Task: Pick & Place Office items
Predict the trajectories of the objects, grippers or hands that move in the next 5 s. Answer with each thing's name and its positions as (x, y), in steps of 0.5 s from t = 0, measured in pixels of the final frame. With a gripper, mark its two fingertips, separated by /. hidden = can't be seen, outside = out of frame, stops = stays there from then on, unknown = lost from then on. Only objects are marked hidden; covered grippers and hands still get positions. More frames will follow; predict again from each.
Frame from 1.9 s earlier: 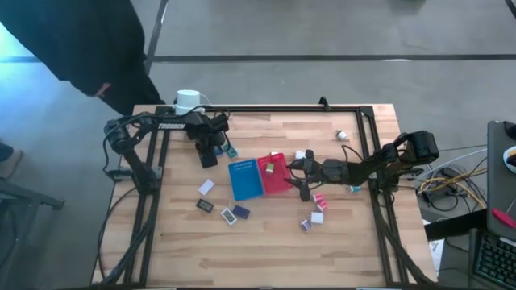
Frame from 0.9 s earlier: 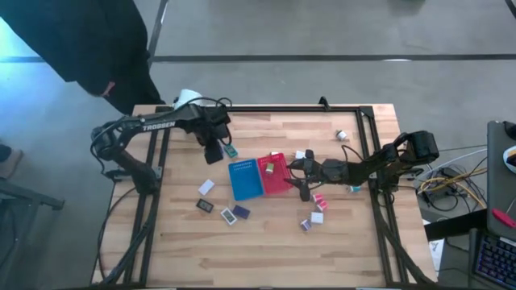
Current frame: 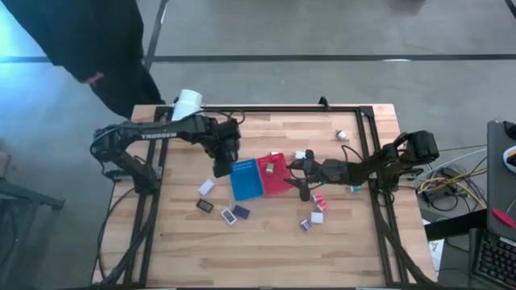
robot's left gripper: (226, 157)/(227, 163) (237, 171)/(237, 177) (241, 174)/(242, 180) (243, 177)/(244, 183) (242, 172)/(244, 186) (239, 153)/(240, 170) (226, 147)/(230, 163) (223, 155)/(227, 169) (219, 162)/(223, 175) stops
robot's right gripper: (284, 179)/(286, 168) (284, 179)/(286, 168) (284, 179)/(286, 168) (284, 179)/(286, 168) (284, 180)/(286, 169) (284, 180)/(286, 169) (284, 181)/(286, 170) (282, 180)/(284, 169) (288, 176)/(290, 165) (312, 162)/(317, 152) (312, 150)/(318, 140)

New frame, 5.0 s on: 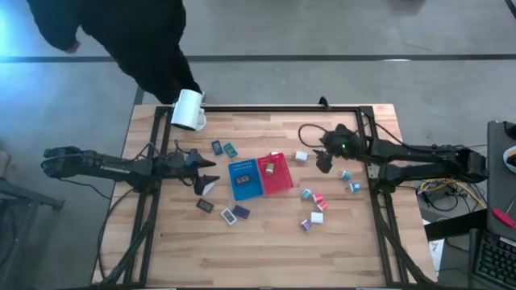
white sharpener: (302, 156) (302, 156) (302, 156) (302, 156) (302, 156) (302, 156) (302, 156) (302, 156) (300, 154) (295, 145) (287, 157)
robot's right gripper: (312, 150)/(318, 140) (303, 153)/(307, 141) (301, 153)/(307, 138) (300, 159)/(305, 146) (301, 162)/(306, 149) (299, 164)/(303, 151) (299, 162)/(302, 152) (301, 163)/(303, 157) (299, 161)/(300, 155) (297, 150)/(298, 144) (288, 167)/(288, 160)

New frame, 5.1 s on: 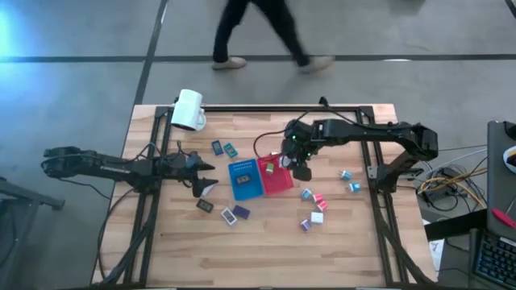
white sharpener: (285, 161) (282, 168) (279, 175) (277, 181) stops
robot's left gripper: (215, 169)/(218, 182) (215, 169)/(218, 182) (215, 169)/(218, 182) (215, 169)/(218, 182) (222, 161)/(224, 176) (215, 143)/(218, 160) (207, 151)/(211, 166) (206, 152)/(209, 167) (200, 152)/(205, 166) (191, 162)/(198, 175) (197, 169)/(205, 180)
robot's right gripper: (287, 170)/(286, 163) (279, 180)/(278, 173) (276, 181)/(275, 170) (276, 183)/(276, 168) (280, 155)/(283, 137) (296, 146)/(302, 129) (305, 161)/(310, 146) (308, 171)/(311, 157) stops

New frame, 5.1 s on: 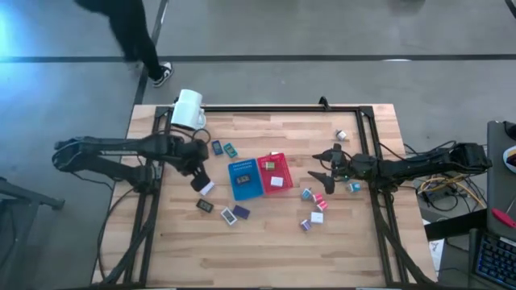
white eraser: (206, 187) hidden hidden hidden hidden hidden hidden hidden (223, 150) (220, 151) (215, 154)
robot's left gripper: (197, 170)/(206, 182) (202, 176)/(210, 187) (202, 178)/(210, 190) (202, 182)/(210, 193) (202, 186)/(207, 192) (204, 187)/(207, 192) (204, 187)/(207, 192) (216, 176)/(219, 181) (220, 152)/(223, 159) (219, 152)/(221, 158) (216, 157)/(217, 163)

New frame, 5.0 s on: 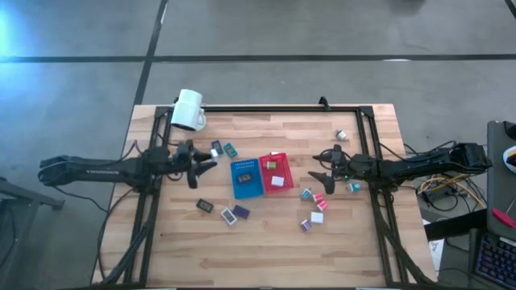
white eraser: (214, 155) (218, 157) (235, 160) (240, 165) (240, 172) (246, 175) (251, 187) stops
robot's left gripper: (216, 157)/(217, 163) (219, 159)/(220, 165) (233, 162)/(235, 168) (239, 165)/(240, 171) (238, 171)/(239, 177) (241, 170)/(243, 178) (239, 170)/(242, 181) (228, 163)/(231, 174) (218, 172)/(220, 182) stops
robot's right gripper: (308, 172)/(312, 158) (308, 172)/(312, 158) (308, 172)/(312, 158) (308, 173)/(312, 159) (308, 173)/(312, 159) (308, 173)/(312, 159) (308, 175)/(311, 162) (309, 178)/(311, 165) (310, 185)/(312, 172) (313, 181)/(317, 167) (322, 183)/(324, 166)

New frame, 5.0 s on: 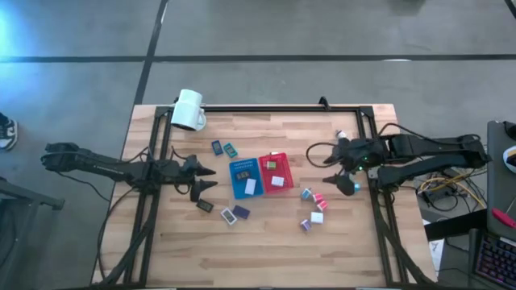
robot's right gripper: (322, 183)/(324, 166) (319, 197)/(320, 180) (317, 197)/(320, 181) (310, 200)/(313, 184) (309, 203)/(313, 187) (304, 202)/(308, 186) (305, 201)/(308, 186) (308, 200)/(313, 183) (306, 200)/(310, 183) (303, 199)/(308, 183) (302, 200)/(306, 184)

